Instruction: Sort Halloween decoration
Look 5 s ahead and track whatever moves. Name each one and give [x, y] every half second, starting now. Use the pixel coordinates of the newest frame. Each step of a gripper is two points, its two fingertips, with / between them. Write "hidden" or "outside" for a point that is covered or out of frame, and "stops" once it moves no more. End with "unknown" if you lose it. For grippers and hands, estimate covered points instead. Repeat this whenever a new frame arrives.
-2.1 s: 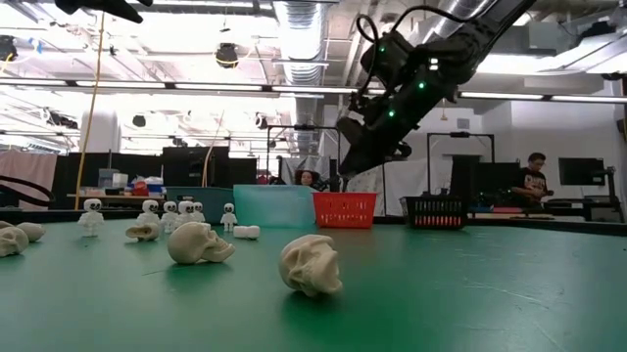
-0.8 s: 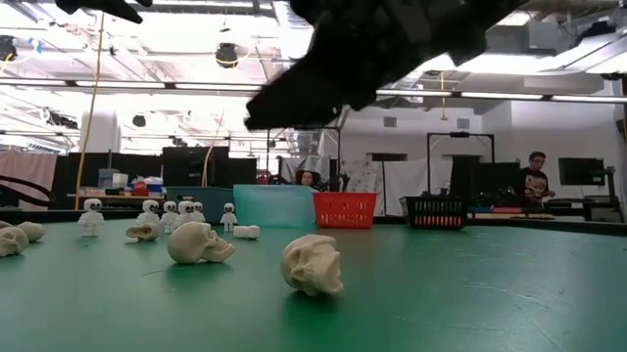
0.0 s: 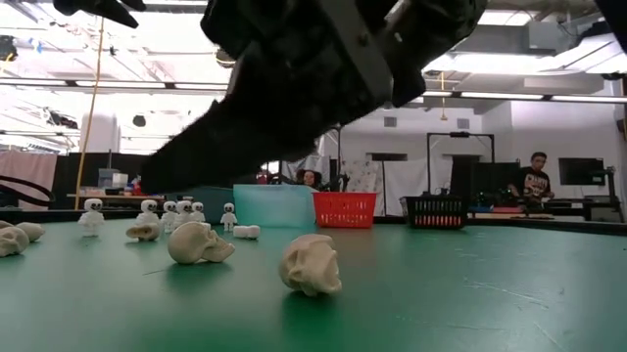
beige toy skull: [200, 243] [200, 243] [199, 243] [234, 212] [277, 174] [307, 141] [329, 143] [342, 171] hidden hidden hidden
robot's right gripper: [148, 169]/[145, 182] [184, 334]/[180, 324] [192, 340]/[191, 335] [240, 265]/[237, 261] [267, 179]/[265, 179] [301, 123]/[302, 124] [325, 157]/[326, 158] [336, 169]/[339, 171] [331, 163]/[336, 172] [323, 101]/[318, 122] [345, 94]/[358, 123]

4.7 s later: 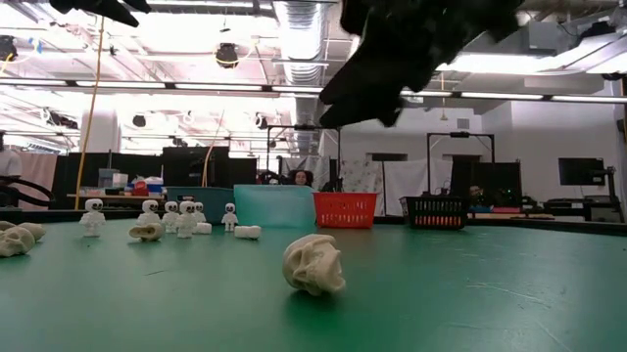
beige toy skull: [315, 264] [315, 264] [315, 264] [221, 277] [128, 290] [128, 290] [128, 290] [128, 290] [128, 290] [128, 290] [122, 290]
robot's right gripper: [324, 101]/[323, 123] [347, 113]/[365, 150] [312, 170]/[331, 186] [268, 319]/[303, 290] [258, 298]/[293, 272] [272, 85]/[245, 114] outside outside outside [143, 227]/[38, 201] outside/[66, 311]

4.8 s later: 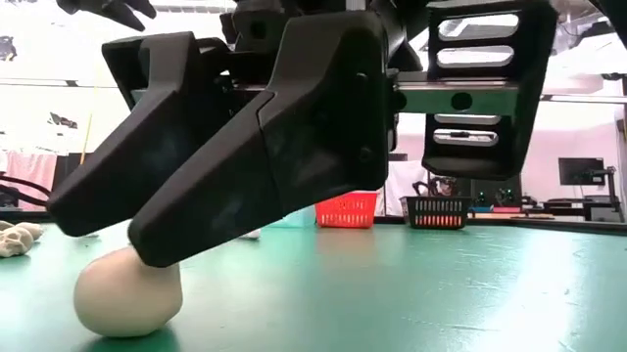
beige toy skull: [128, 290] [114, 289] [106, 257] [141, 158] [190, 77] hidden hidden hidden hidden hidden hidden
robot's left gripper: [146, 27]/[156, 16] [146, 27]/[156, 16] [146, 26]/[157, 15] [147, 26]/[158, 14] [149, 23]/[157, 8] [140, 7]/outside outside [185, 32]/[189, 11] [184, 45]/[188, 27] [182, 48]/[187, 30] [182, 49]/[186, 31]
robot's right gripper: [146, 230]/[56, 207] outside outside/[114, 342] [128, 121]/[121, 130] [231, 86]/[232, 91] [312, 142]/[314, 145] [346, 172]/[347, 174] [345, 176]/[346, 178] [306, 121]/[307, 133] [241, 129]/[243, 136] [220, 171]/[222, 178]

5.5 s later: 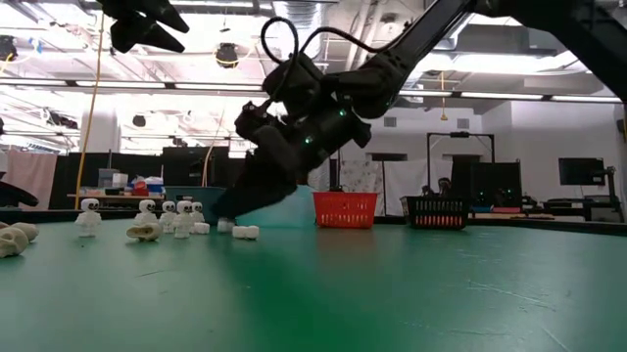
robot's left gripper: [181, 50]/[186, 33] [179, 53]/[184, 36] [178, 54]/[184, 38] [176, 56]/[182, 40] [175, 58]/[181, 42] [172, 62]/[179, 46] [170, 64]/[176, 50] stops
robot's right gripper: [215, 213]/[219, 217] [224, 228]/[228, 231] [224, 180]/[224, 180] [220, 134]/[219, 139] [232, 157]/[227, 162] [232, 182]/[238, 184] [237, 198]/[253, 200] [237, 191]/[257, 194] [242, 194]/[261, 198] [229, 236]/[253, 240] [257, 255]/[269, 254]

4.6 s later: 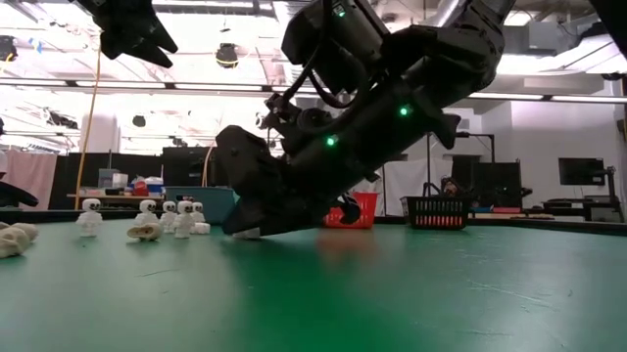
white skeleton figurine: hidden [233, 228] [233, 228] [233, 228] [233, 228] [233, 228] [233, 228] [241, 227] [263, 225] hidden hidden
white skeleton figurine: [247, 233] [255, 232] [249, 189] hidden hidden hidden hidden hidden hidden hidden hidden
robot's left gripper: [169, 65]/[175, 52] [169, 65]/[174, 52] [168, 65]/[174, 52] [170, 63]/[176, 50] [170, 64]/[177, 50] [170, 64]/[178, 51] [169, 65]/[177, 52] [162, 105]/[173, 93] [170, 101]/[180, 87] stops
robot's right gripper: [237, 243]/[260, 245] [255, 252]/[264, 252] [234, 192]/[239, 192] [253, 135]/[257, 136] [272, 153]/[278, 155] [250, 143]/[260, 152] [218, 175]/[224, 180] [227, 222]/[238, 223] [261, 231]/[273, 232] [258, 204]/[272, 205] [249, 141]/[262, 145]

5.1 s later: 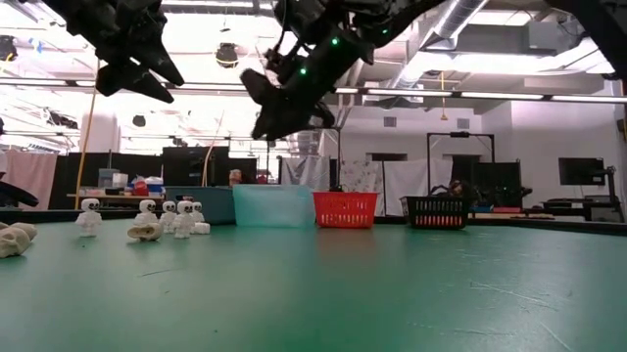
white skeleton figurine: [197, 216] [197, 216] [197, 216] [197, 216] [197, 216] [197, 216] [202, 223] [204, 226] [204, 226] [212, 225] [218, 224]
robot's left gripper: [171, 99]/[181, 83] [171, 99]/[181, 84] [171, 99]/[181, 84] [172, 96]/[181, 80] [139, 51]/[144, 30] [132, 87]/[138, 66] [132, 97]/[139, 76] [127, 104]/[136, 85] stops
robot's right gripper: [254, 136]/[267, 139] [277, 151]/[289, 155] [260, 143]/[274, 152] [206, 106]/[217, 116] [174, 135]/[189, 146] [169, 167]/[185, 176] [175, 213]/[194, 219] [184, 171]/[203, 180] [186, 204]/[206, 208] [216, 223]/[238, 223] [202, 183]/[221, 187]

